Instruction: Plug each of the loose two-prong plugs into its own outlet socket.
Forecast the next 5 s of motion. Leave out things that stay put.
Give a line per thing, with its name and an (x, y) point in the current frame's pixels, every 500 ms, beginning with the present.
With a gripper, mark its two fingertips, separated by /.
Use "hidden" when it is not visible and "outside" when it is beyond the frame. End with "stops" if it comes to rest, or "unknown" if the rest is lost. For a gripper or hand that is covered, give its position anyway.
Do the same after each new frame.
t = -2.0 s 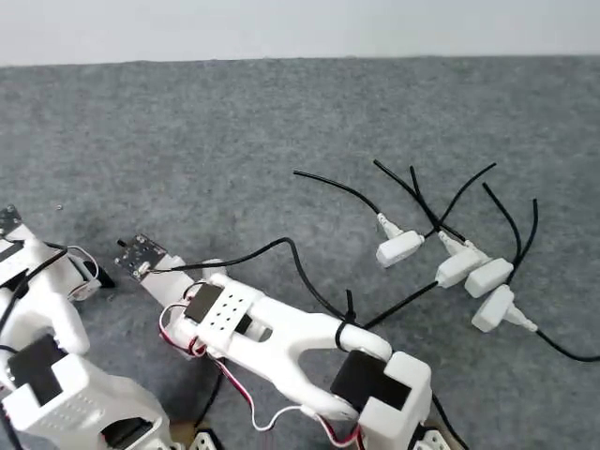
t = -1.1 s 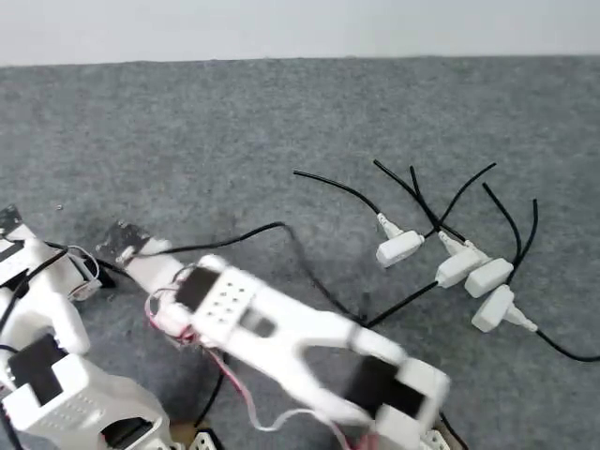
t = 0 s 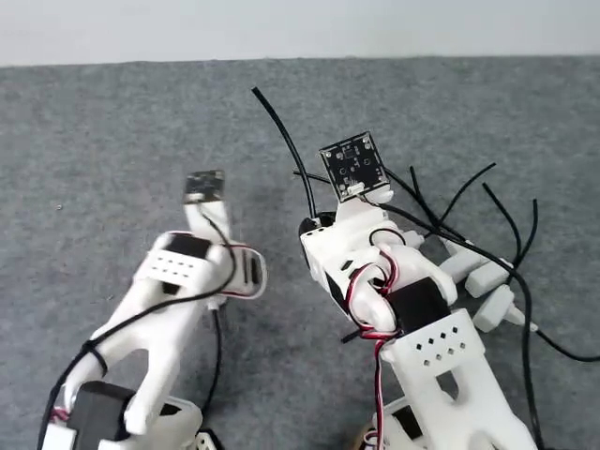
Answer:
white plug with black cord: (316, 221) (299, 233) (274, 253) (265, 275) (254, 290) (225, 252) (195, 233) (190, 233) (192, 233) (197, 234) (194, 253)
white outlet socket with black cord: (213, 292) (192, 295) stops
left gripper: (195, 279)/(234, 286) (176, 279)/(205, 281) (176, 278)/(205, 279) (188, 274)/(209, 281) (193, 269)/(210, 279) (127, 260)/(156, 256) (82, 268)/(112, 254) (75, 270)/(104, 254) (81, 268)/(110, 253) (101, 268)/(133, 261) (129, 284)/(158, 300)
right gripper: (307, 232)/(325, 222) (291, 244)/(309, 233) (267, 264)/(284, 252) (258, 287)/(274, 275) (247, 302)/(262, 289) (218, 262)/(235, 251) (187, 246)/(205, 239) (181, 248)/(200, 242) (184, 250)/(203, 244) (188, 251)/(207, 245) (187, 267)/(204, 259)

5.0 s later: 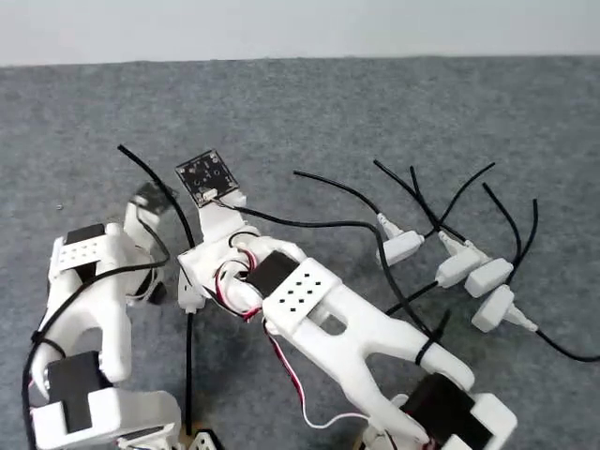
white plug with black cord: (194, 253) (190, 269) (191, 262) (194, 254) (196, 253) (186, 254) (169, 253) (172, 252) (173, 240) (233, 215) (382, 231)
white outlet socket with black cord: (192, 295) (192, 295) (192, 295) (192, 295) (194, 296) (192, 297) (187, 299) (187, 297) (197, 284) (257, 256) (391, 271)
left gripper: (129, 284)/(158, 300) (127, 300)/(145, 327) (117, 298)/(137, 324) (113, 297)/(139, 317) (111, 296)/(140, 314) (97, 298)/(129, 307) (75, 300)/(111, 296) (71, 302)/(107, 294) (71, 302)/(107, 294) (76, 300)/(112, 294) (100, 293)/(135, 290)
right gripper: (187, 267)/(204, 259) (183, 280)/(200, 270) (184, 275)/(201, 264) (186, 269)/(203, 259) (188, 268)/(206, 259) (182, 272)/(200, 261) (172, 276)/(188, 264) (172, 273)/(190, 263) (178, 261)/(196, 251) (236, 235)/(254, 226) (378, 246)/(397, 245)

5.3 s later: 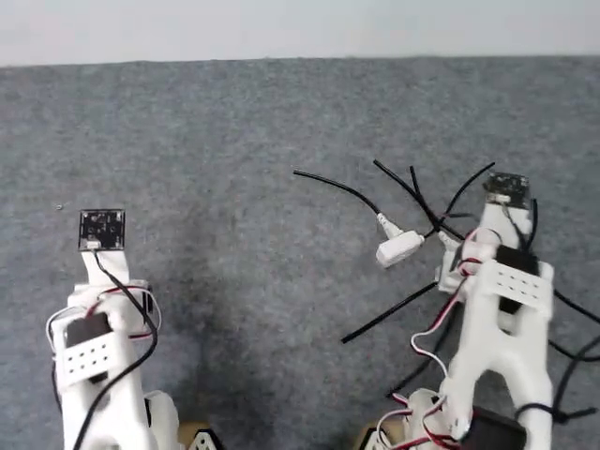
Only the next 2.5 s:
white plug with black cord: (472, 240) (451, 248) (434, 255) stops
white outlet socket with black cord: (471, 279) (460, 287) (452, 293) stops
left gripper: (114, 289)/(149, 288) (117, 291)/(147, 288) (120, 296)/(146, 292) (125, 308)/(151, 306) (126, 313)/(153, 313) (126, 313)/(153, 313)
right gripper: (463, 252)/(482, 257) (449, 270)/(476, 273) (434, 290)/(464, 291) (419, 316)/(439, 312) stops

